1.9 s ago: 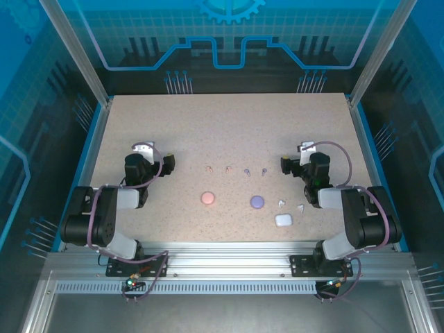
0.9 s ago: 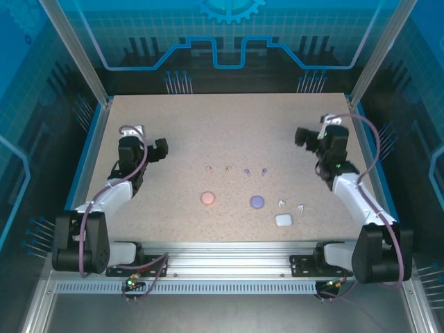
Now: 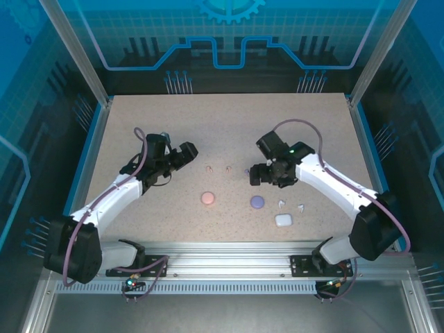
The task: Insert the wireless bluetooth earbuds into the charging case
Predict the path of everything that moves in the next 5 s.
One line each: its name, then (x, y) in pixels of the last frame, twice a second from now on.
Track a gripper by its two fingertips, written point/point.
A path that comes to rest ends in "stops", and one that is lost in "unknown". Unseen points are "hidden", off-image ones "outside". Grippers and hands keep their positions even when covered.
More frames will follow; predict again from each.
purple charging case: (257, 202) (257, 202) (257, 202) (257, 202) (257, 202) (255, 194) (252, 184) (245, 172) (240, 165) stops
robot's left gripper: (177, 163)/(194, 151) (177, 163)/(195, 151) (177, 164)/(195, 151) (177, 164)/(195, 151) (179, 163)/(196, 151) (181, 162)/(198, 150) (192, 167)/(206, 156) (211, 172)/(224, 168) (224, 174)/(235, 172) (229, 167)/(238, 165) (230, 166)/(238, 164)
robot's right gripper: (256, 180)/(279, 180) (252, 196)/(271, 194) (247, 199)/(266, 197) (248, 203)/(266, 202) (249, 203)/(266, 202) (250, 203)/(262, 202) (246, 185)/(256, 188) (241, 163)/(249, 170) (235, 160)/(242, 168) stops

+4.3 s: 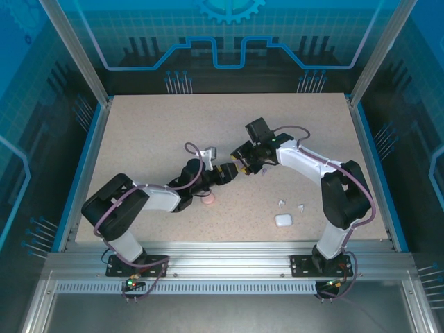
robot's left gripper: (228, 168)/(237, 167) (231, 166)/(239, 164) (231, 165)/(238, 163) (235, 163)/(238, 162) (235, 165)/(237, 164) (236, 161)/(238, 161) (242, 167)/(243, 167) (241, 167)/(242, 167) (240, 164)/(241, 164) (240, 163)/(241, 163) (237, 160)/(239, 160)
robot's right gripper: (234, 159)/(240, 167) (233, 158)/(239, 166) (233, 159)/(239, 167) (233, 158)/(239, 167) (236, 145)/(247, 161) (258, 154)/(272, 162) (254, 163)/(267, 166) (246, 164)/(258, 166) (252, 166)/(264, 170) (256, 158)/(267, 165) (243, 144)/(253, 163)

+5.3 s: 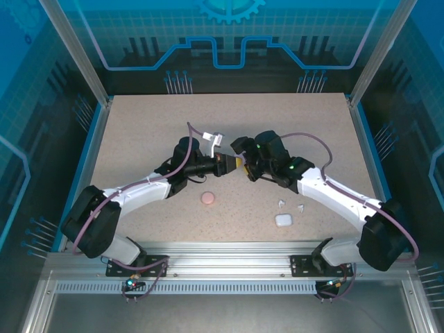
robot's right gripper: (234, 147)/(243, 165) (235, 150)/(241, 161) (236, 149)/(240, 159) (237, 150)/(241, 160) (237, 150)/(241, 160) (239, 141)/(248, 163) (264, 143)/(280, 152) (241, 164)/(258, 165) (241, 161)/(256, 162) (249, 160)/(263, 163) (236, 154)/(250, 156)

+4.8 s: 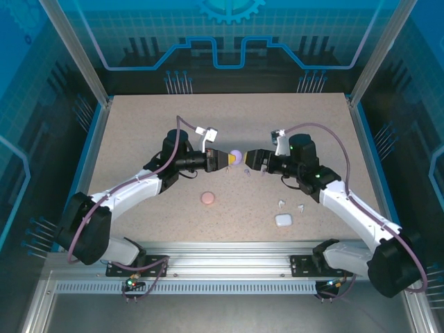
purple charging case: (235, 157) (235, 156) (235, 156) (235, 155) (235, 155) (236, 156) (238, 153) (240, 150) (244, 151) stops
robot's left gripper: (232, 158)/(234, 158) (231, 158)/(233, 158) (231, 158)/(233, 158) (232, 156)/(234, 156) (233, 156)/(234, 157) (233, 157)/(235, 157) (233, 156)/(234, 156) (228, 157)/(237, 159) (233, 143)/(241, 149) (237, 156)/(242, 158) (240, 157)/(243, 158)
robot's right gripper: (245, 156)/(259, 158) (239, 155)/(252, 156) (240, 157)/(252, 159) (244, 158)/(251, 159) (242, 160)/(247, 161) (241, 158)/(245, 158) (240, 156)/(240, 157) (243, 153)/(243, 153) (252, 151)/(252, 151) (250, 153)/(251, 153) (248, 152)/(248, 152)

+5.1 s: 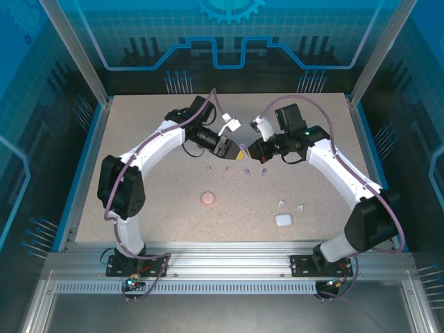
purple charging case: (243, 153) (243, 153) (243, 152) (243, 152) (229, 138) (212, 123) (214, 126) (215, 125) (215, 124) stops
robot's left gripper: (240, 157)/(243, 158) (241, 158)/(243, 159) (242, 156)/(244, 157) (242, 157)/(244, 157) (229, 144)/(231, 145) (214, 127)/(217, 129) (216, 128)/(219, 131) (216, 127)/(219, 130) (217, 125)/(220, 129) stops
robot's right gripper: (248, 152)/(248, 152) (248, 152)/(248, 152) (248, 152)/(248, 152) (247, 152)/(251, 149) (257, 142)/(270, 141) (247, 166)/(261, 165) (242, 168)/(254, 166) (242, 171)/(252, 169) (243, 172)/(250, 170) stops

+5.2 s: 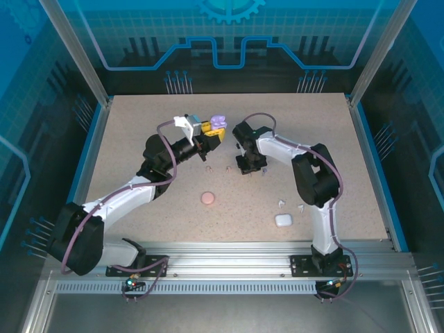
purple charging case: (219, 123) (221, 121) (228, 117) (231, 113) (233, 108) (236, 104) stops
purple earbud: (250, 173) hidden hidden hidden hidden hidden (238, 105) stops
robot's left gripper: (220, 125)/(223, 129) (222, 124)/(225, 128) (229, 119)/(232, 123) (231, 105)/(235, 110) (238, 104)/(242, 109) stops
robot's right gripper: (246, 172)/(250, 171) (250, 150)/(254, 149) (262, 109)/(266, 109) (260, 92)/(264, 91) (249, 88)/(254, 86) (240, 97)/(244, 96) (239, 99)/(243, 98) (237, 101)/(240, 99) (238, 100)/(240, 99) stops

